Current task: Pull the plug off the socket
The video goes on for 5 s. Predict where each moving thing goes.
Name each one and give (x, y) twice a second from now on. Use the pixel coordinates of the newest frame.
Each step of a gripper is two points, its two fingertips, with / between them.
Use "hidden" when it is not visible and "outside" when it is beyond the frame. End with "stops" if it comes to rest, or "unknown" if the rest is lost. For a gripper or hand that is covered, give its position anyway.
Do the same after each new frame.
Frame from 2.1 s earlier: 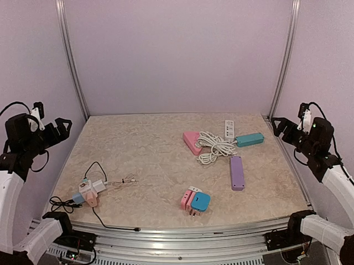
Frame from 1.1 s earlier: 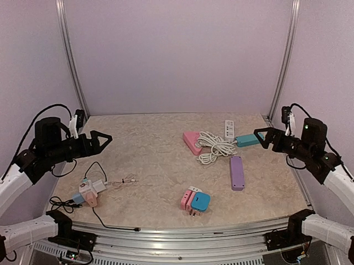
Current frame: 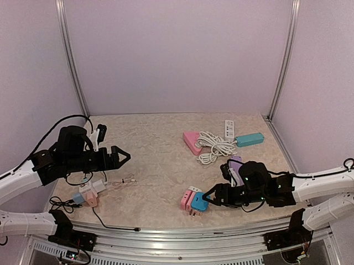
blue plug adapter: (200, 202) (200, 202) (199, 201) (195, 201) (191, 198) (181, 192) (181, 191) (183, 190) (184, 191) (184, 190) (185, 188)
white plug adapter: (195, 192) (195, 192) (193, 192) (188, 191) (183, 188) (174, 182) (173, 182) (174, 181) (176, 182) (177, 180) (177, 178)
light pink cube socket: (193, 202) (193, 202) (192, 202) (188, 202) (184, 199) (174, 193) (174, 192) (175, 192) (177, 192) (177, 191) (177, 189)
pink plug adapter: (186, 199) (186, 199) (185, 200) (181, 201) (177, 199) (167, 193) (167, 193) (169, 192) (169, 193) (169, 192) (169, 189)
robot's left gripper: (113, 160)/(130, 156) (110, 160)/(127, 156) (109, 162)/(126, 158) (110, 162)/(128, 158) (126, 162)/(140, 157) (147, 178)/(162, 175) (158, 185)/(172, 183) (159, 191)/(170, 190) (155, 193)/(165, 192) (157, 187)/(171, 184) (159, 191)/(170, 188)
robot's right gripper: (203, 198)/(213, 200) (201, 196)/(210, 200) (200, 197)/(207, 200) (200, 194)/(202, 196) (194, 190)/(196, 191) (184, 187)/(186, 188) (184, 185)/(186, 186) (185, 184)/(188, 185) (187, 184)/(189, 185) (187, 184)/(189, 184) (187, 181)/(190, 182)

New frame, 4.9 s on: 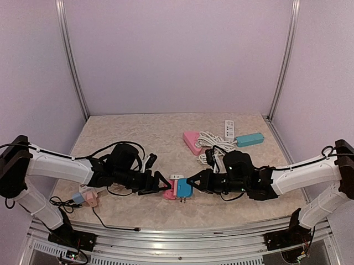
white plug adapter: (177, 178) (176, 177) (175, 177) (174, 177) (173, 176) (171, 177) (171, 173) (174, 164) (175, 168) (177, 170) (180, 169)
light pink cube socket: (177, 189) (176, 188) (176, 188) (177, 188) (175, 188) (173, 189) (170, 185) (171, 175) (172, 180) (173, 183) (175, 184)
pink plug adapter: (169, 189) (168, 189) (167, 189) (166, 188) (165, 187) (163, 188) (160, 184) (161, 173) (162, 177) (163, 180) (164, 182)
robot's left gripper: (159, 190)/(171, 187) (161, 191)/(170, 188) (166, 189)/(169, 187) (164, 187)/(167, 186) (164, 186)/(167, 185) (162, 186)/(164, 186) (158, 184)/(160, 185) (160, 168)/(161, 170) (161, 174)/(163, 176) (163, 177)/(164, 179) (164, 179)/(166, 182)
robot's right gripper: (187, 181)/(190, 182) (187, 181)/(189, 181) (187, 181)/(189, 181) (187, 175)/(197, 178) (187, 176)/(202, 178) (178, 181)/(193, 175) (181, 193)/(195, 177) (180, 176)/(196, 160) (175, 176)/(187, 163) (177, 176)/(187, 166) (184, 170)/(192, 163)

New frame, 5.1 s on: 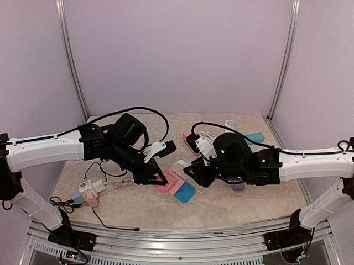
blue plug adapter: (185, 192) (187, 197) (188, 201) (190, 205) (191, 209) stops
white plug adapter: (180, 168) (184, 171) (187, 175) (189, 179) (191, 183) (192, 184) (194, 184) (195, 184) (196, 184) (196, 184) (198, 181)
light pink cube socket: (175, 184) (177, 187) (179, 191) (180, 195) (182, 198) (182, 198) (183, 198) stops
pink plug adapter: (165, 182) (166, 184) (168, 188) (170, 191) (172, 194) stops
robot's left gripper: (165, 180)/(166, 183) (166, 182)/(167, 186) (166, 182)/(167, 186) (169, 188)/(170, 191) (172, 192)/(173, 196) stops
robot's right gripper: (184, 171)/(192, 164) (183, 178)/(187, 174) (187, 178)/(189, 176) (188, 184)/(190, 183) (190, 189)/(192, 188) (191, 190)/(194, 188) (193, 189)/(195, 188) (194, 189)/(196, 188) (194, 188)/(197, 188) (195, 190)/(197, 188) (197, 186)/(199, 185)

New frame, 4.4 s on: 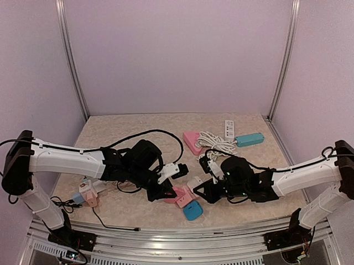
blue plug adapter: (192, 210) (192, 210) (192, 210) (192, 210) (192, 210) (192, 210) (192, 210) (190, 208) (187, 201) (187, 203) (187, 205)
white plug adapter: (196, 185) (198, 182) (201, 177) (213, 166) (203, 174) (200, 180) (197, 183) stops
light pink cube socket: (185, 198) (185, 198) (185, 197) (185, 197) (185, 197) (184, 197) (184, 198) (182, 196) (178, 191) (178, 193) (178, 194)
pink plug adapter: (175, 194) (174, 194) (174, 194) (174, 194) (174, 194) (173, 194) (173, 194) (171, 193) (169, 189) stops
robot's left gripper: (174, 193)/(175, 196) (174, 193)/(175, 196) (173, 193)/(174, 196) (173, 193)/(174, 196) (173, 193)/(174, 197) (173, 193)/(174, 197) (173, 193)/(174, 197) (170, 190)/(171, 193) stops
robot's right gripper: (195, 190)/(197, 189) (196, 188)/(198, 187) (198, 184)/(200, 183) (212, 171)/(215, 171) (201, 179)/(204, 179) (198, 183)/(204, 182) (196, 184)/(208, 183) (196, 174)/(208, 174) (182, 194)/(195, 191) (183, 197)/(196, 195) (183, 201)/(193, 199)

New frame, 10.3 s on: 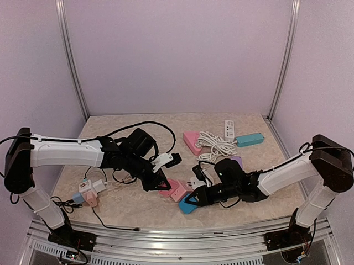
blue plug adapter: (188, 204) (188, 205) (188, 207) (189, 208) (191, 212) (196, 211) (205, 191) (203, 182) (198, 181) stops
robot's right gripper: (186, 200)/(188, 200) (186, 202)/(188, 202) (185, 206)/(187, 204) (186, 207)/(188, 206) (188, 208)/(190, 208) (192, 211)/(194, 211) (210, 185)/(212, 185) (201, 176)/(204, 177) (196, 177)/(198, 177) (195, 177)/(203, 179) (196, 177)/(209, 179)

